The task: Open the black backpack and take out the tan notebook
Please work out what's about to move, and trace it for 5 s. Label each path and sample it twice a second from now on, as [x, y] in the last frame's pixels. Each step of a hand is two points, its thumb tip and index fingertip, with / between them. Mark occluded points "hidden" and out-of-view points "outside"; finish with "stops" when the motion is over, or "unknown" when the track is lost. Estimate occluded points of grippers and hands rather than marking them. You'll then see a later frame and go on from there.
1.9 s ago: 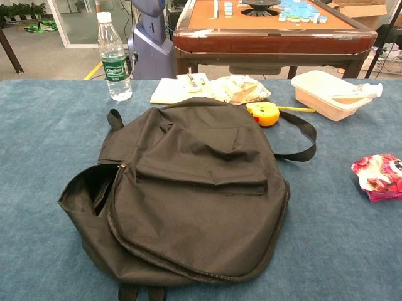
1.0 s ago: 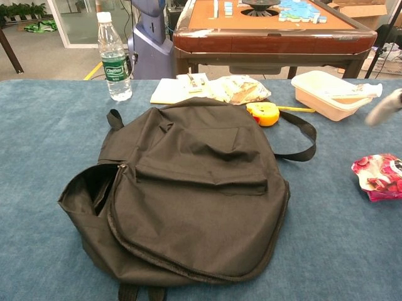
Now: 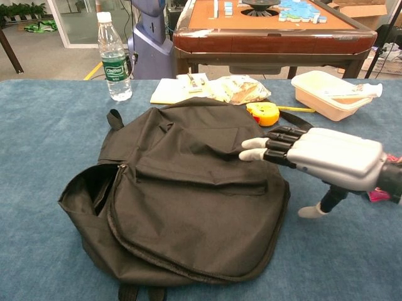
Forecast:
black backpack: [183, 193] [182, 193] [173, 195] [172, 195] [171, 196] [170, 196] [170, 192] [172, 180] stops
left robot hand: outside outside outside outside outside outside outside outside [24, 130]/[50, 124] [93, 172]/[111, 166] [100, 194]/[148, 160]
right robot hand: [300, 213]/[241, 156] [268, 224]/[207, 170] [252, 233]/[186, 172] [247, 221]/[186, 164] [240, 210]/[197, 177] [234, 197]/[218, 198] [233, 158]/[220, 156] [242, 115]/[238, 103] [256, 114]/[252, 102] [254, 114]/[251, 101] [256, 108]/[253, 96]

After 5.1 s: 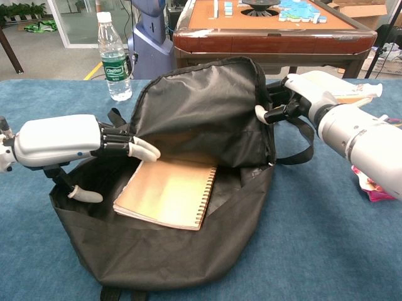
black backpack: [174, 179] [175, 180] [175, 181] [177, 181] [183, 180] [185, 180] [185, 180] [186, 180] [187, 181] [186, 183] [187, 191]
tan spiral notebook: [169, 191] [169, 192] [169, 193] [172, 193] [178, 191] [184, 188] [191, 187] [182, 176] [144, 151] [73, 74] [48, 53]
left robot hand: [101, 199]/[155, 159] [106, 201]/[163, 160] [112, 203]/[168, 161] [120, 205]/[175, 162] [129, 205]/[181, 162] [139, 196]/[177, 170] [148, 176]/[170, 181] [144, 146]/[161, 159] [113, 84]/[140, 108] [41, 8]/[63, 16] outside
right robot hand: [257, 107]/[254, 95] [255, 109]/[252, 96] [256, 111]/[253, 98] [258, 113]/[254, 101] [261, 113]/[257, 101] [263, 113]/[259, 102] [266, 113]/[262, 102] [270, 115]/[265, 104] [270, 117]/[265, 105] [252, 129]/[245, 114] [263, 206]/[215, 125]

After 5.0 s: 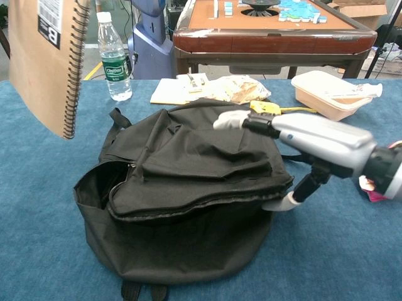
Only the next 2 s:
tan spiral notebook: [48, 53] [112, 87] [153, 144] [161, 159] [161, 159]
left robot hand: outside [98, 5]/[121, 13] [164, 102]/[185, 86] [93, 88]/[105, 49] outside
right robot hand: [263, 206]/[215, 125] [317, 126]/[287, 24] [351, 91]/[371, 0] [386, 105]/[364, 20] outside

